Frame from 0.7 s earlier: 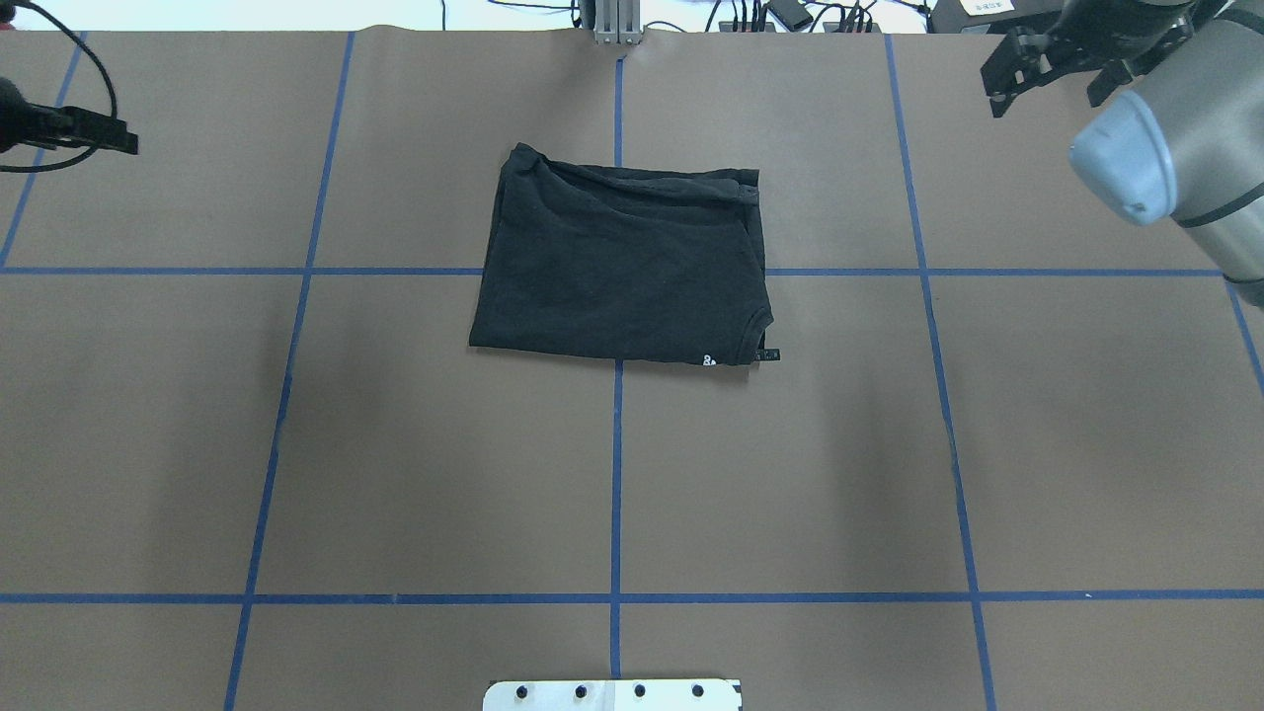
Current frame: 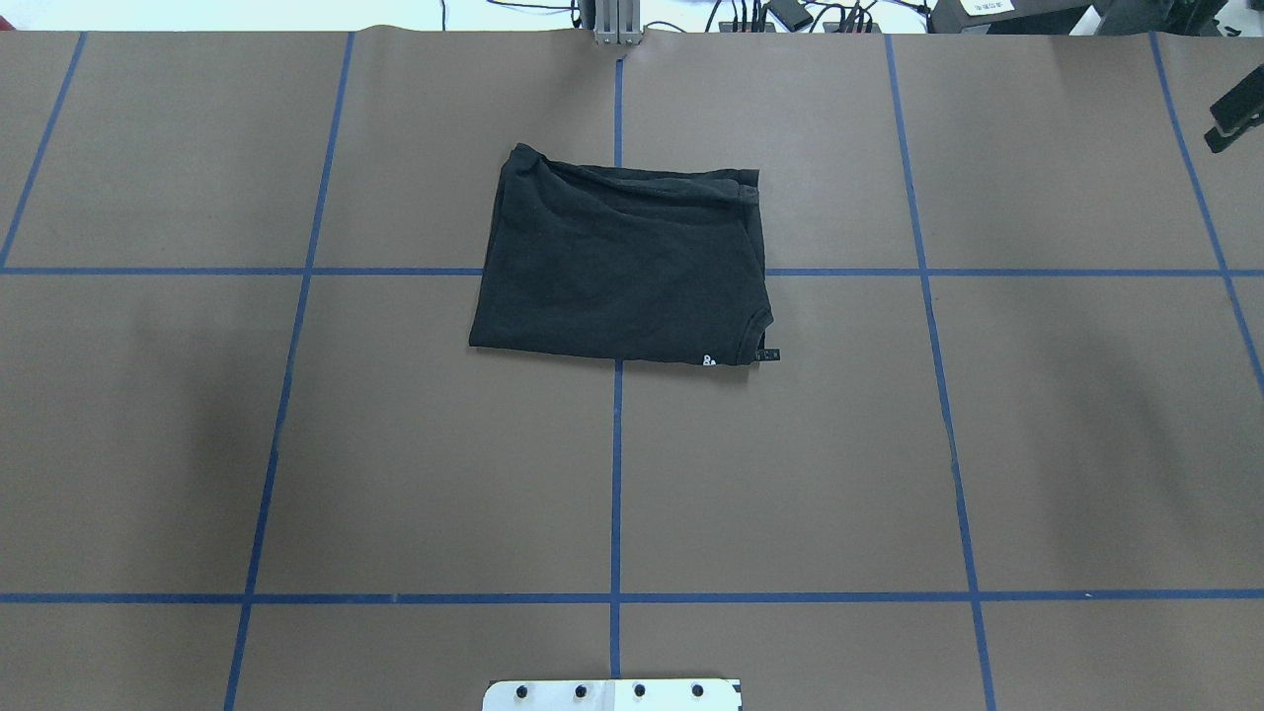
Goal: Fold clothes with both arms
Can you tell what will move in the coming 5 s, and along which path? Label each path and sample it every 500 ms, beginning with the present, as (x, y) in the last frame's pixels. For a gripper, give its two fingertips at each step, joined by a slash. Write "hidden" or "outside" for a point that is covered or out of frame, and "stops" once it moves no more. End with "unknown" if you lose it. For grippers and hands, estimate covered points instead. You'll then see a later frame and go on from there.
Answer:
robot's right gripper: (1217, 146)/outside outside outside outside outside outside outside outside outside outside outside

